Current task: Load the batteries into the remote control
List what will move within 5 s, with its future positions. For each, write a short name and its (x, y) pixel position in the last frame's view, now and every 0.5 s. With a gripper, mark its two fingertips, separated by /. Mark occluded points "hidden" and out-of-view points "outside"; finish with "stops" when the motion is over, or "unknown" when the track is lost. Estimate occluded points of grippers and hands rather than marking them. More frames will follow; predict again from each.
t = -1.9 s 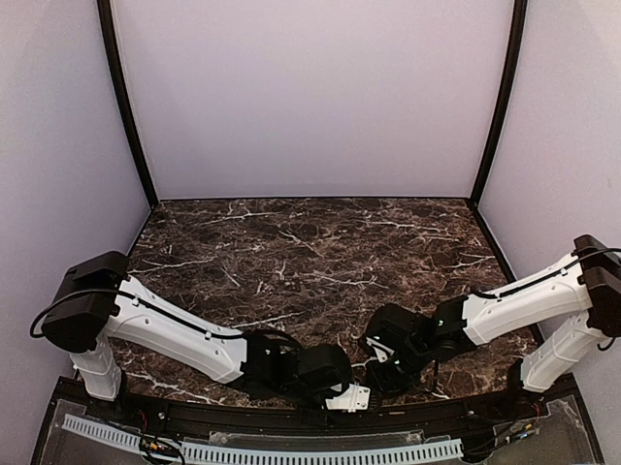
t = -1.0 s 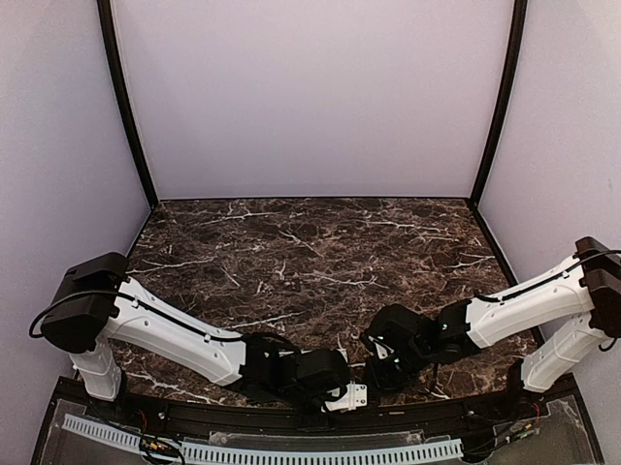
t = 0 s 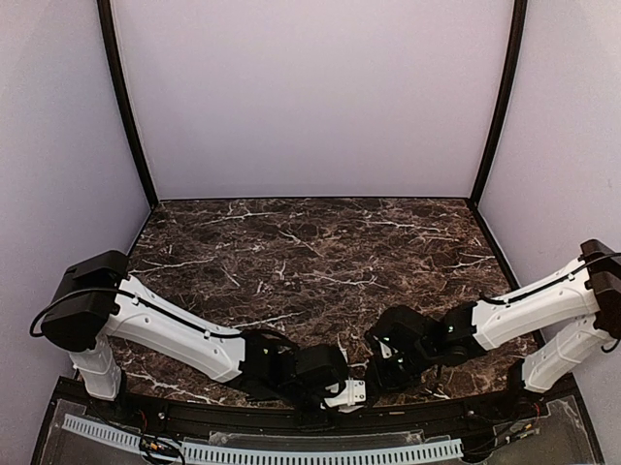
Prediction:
robot's left gripper: (337, 397)/(338, 423) (338, 380)/(345, 402) (344, 386)/(351, 414) (351, 388)/(360, 417) (342, 390)/(350, 415) (341, 394)/(348, 415) (341, 399)/(347, 416) (344, 402)/(348, 414) (343, 405)/(345, 412) (340, 412)/(341, 413) (335, 411)/(335, 412)
robot's right gripper: (360, 392)/(368, 391) (366, 395)/(375, 396) (378, 382)/(390, 384) (383, 375)/(397, 376) (383, 378)/(398, 378) (382, 381)/(396, 381) (380, 380)/(394, 380) (380, 380)/(395, 380) (380, 378)/(395, 378) (371, 385)/(383, 385) (365, 390)/(375, 389)

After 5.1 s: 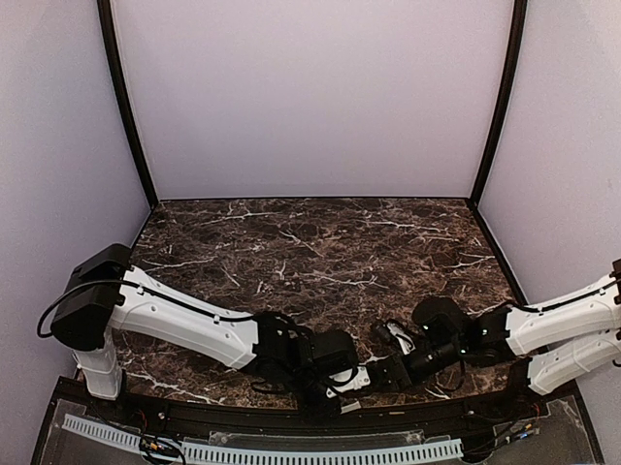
white battery cover: (348, 408) (345, 366) (337, 368) (333, 360) (331, 358) (329, 360) (332, 361) (352, 351) (358, 342) (356, 348) (351, 352)
robot's left gripper: (334, 410)/(334, 410) (330, 373)/(330, 374) (320, 373)/(320, 373) (316, 363)/(316, 364) (316, 364)/(316, 365) (317, 366)/(317, 366) (316, 363)/(316, 370) (285, 341)/(289, 381) (290, 342)/(289, 380) (292, 347)/(291, 378) (294, 359)/(295, 374)
robot's right gripper: (366, 387)/(374, 385) (389, 345)/(389, 328) (356, 358)/(353, 340) (350, 367)/(346, 353) (342, 366)/(340, 358) (338, 365)/(336, 360) (337, 366)/(336, 365) (361, 349)/(361, 349) (369, 340)/(369, 340) (362, 344)/(362, 344) (357, 349)/(358, 349)

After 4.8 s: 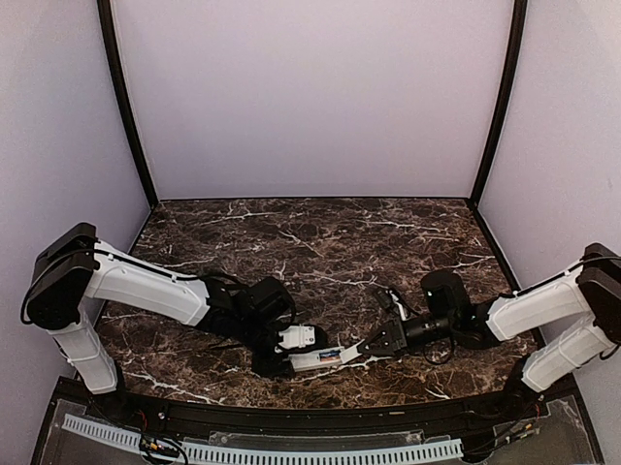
white battery cover: (353, 352) (346, 352) (340, 349) (336, 351) stops
robot's left gripper: (293, 357)/(293, 376) (297, 362)/(301, 377) (300, 363)/(305, 378) (301, 362)/(306, 378) (302, 362)/(308, 377) (303, 359)/(309, 379) (322, 341)/(328, 364) (333, 346)/(337, 361) stops
robot's right gripper: (359, 349)/(360, 349) (353, 349)/(353, 349) (347, 345)/(347, 345) (342, 347)/(342, 347) (343, 349)/(343, 350) (344, 350)/(344, 351) (345, 351)/(346, 351) (346, 350)/(347, 351) (347, 350)/(349, 352) (348, 349)/(353, 351) (349, 350)/(354, 352)

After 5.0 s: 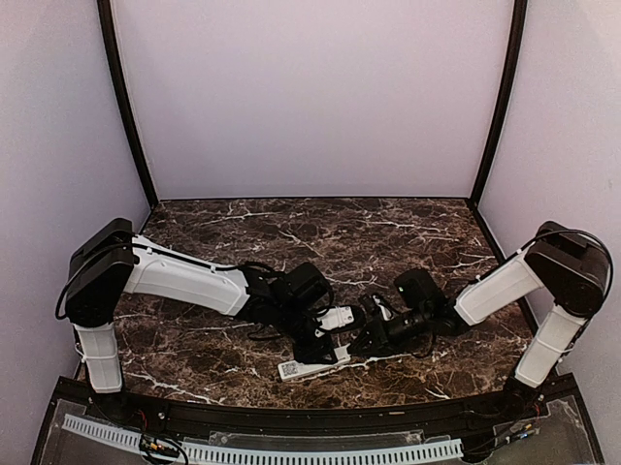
robot's left gripper: (332, 350)/(335, 363) (331, 348)/(334, 365) (332, 344)/(335, 365) (335, 350)/(337, 372) (335, 352)/(337, 369) (335, 354)/(337, 368) (333, 351)/(335, 374) (318, 355)/(319, 380) (307, 355)/(308, 379) (329, 341)/(330, 349) (334, 351)/(335, 355)
robot's right gripper: (349, 350)/(354, 352) (351, 349)/(355, 350) (349, 345)/(354, 347) (352, 340)/(359, 343) (352, 342)/(360, 344) (353, 348)/(357, 350) (356, 339)/(365, 341) (376, 290)/(402, 290) (386, 303)/(396, 305) (376, 351)/(376, 351) (359, 355)/(359, 355)

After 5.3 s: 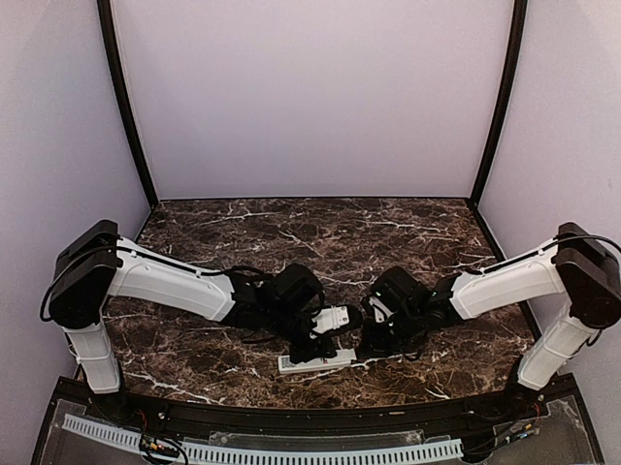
robot's left gripper: (334, 352)/(334, 356) (333, 352)/(334, 356) (304, 298)/(317, 335) (275, 258)/(301, 284) (281, 266)/(305, 294) (283, 282)/(302, 313) (302, 324)/(312, 366) (312, 338)/(320, 377) (321, 349)/(326, 374) (326, 354)/(329, 370) (327, 355)/(329, 371)
robot's right gripper: (357, 354)/(357, 354) (363, 346)/(365, 346) (362, 331)/(377, 331) (363, 330)/(377, 329) (359, 339)/(370, 340) (364, 346)/(371, 347) (378, 351)/(378, 351) (373, 355)/(373, 355) (371, 352)/(371, 352) (377, 350)/(378, 350) (382, 352)/(382, 352)

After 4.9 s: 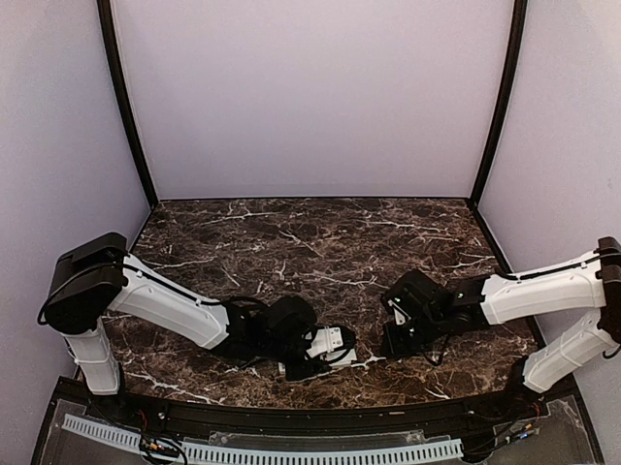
robot's left gripper: (326, 355)/(329, 370) (327, 355)/(330, 370) (326, 355)/(330, 377) (305, 360)/(309, 385) (299, 362)/(306, 385) (299, 365)/(304, 380) stops
robot's right gripper: (381, 351)/(381, 351) (381, 355)/(382, 355) (370, 356)/(370, 356) (367, 355)/(367, 355) (361, 349)/(361, 349) (353, 346)/(353, 346) (352, 347)/(353, 347) (349, 352)/(349, 352) stops

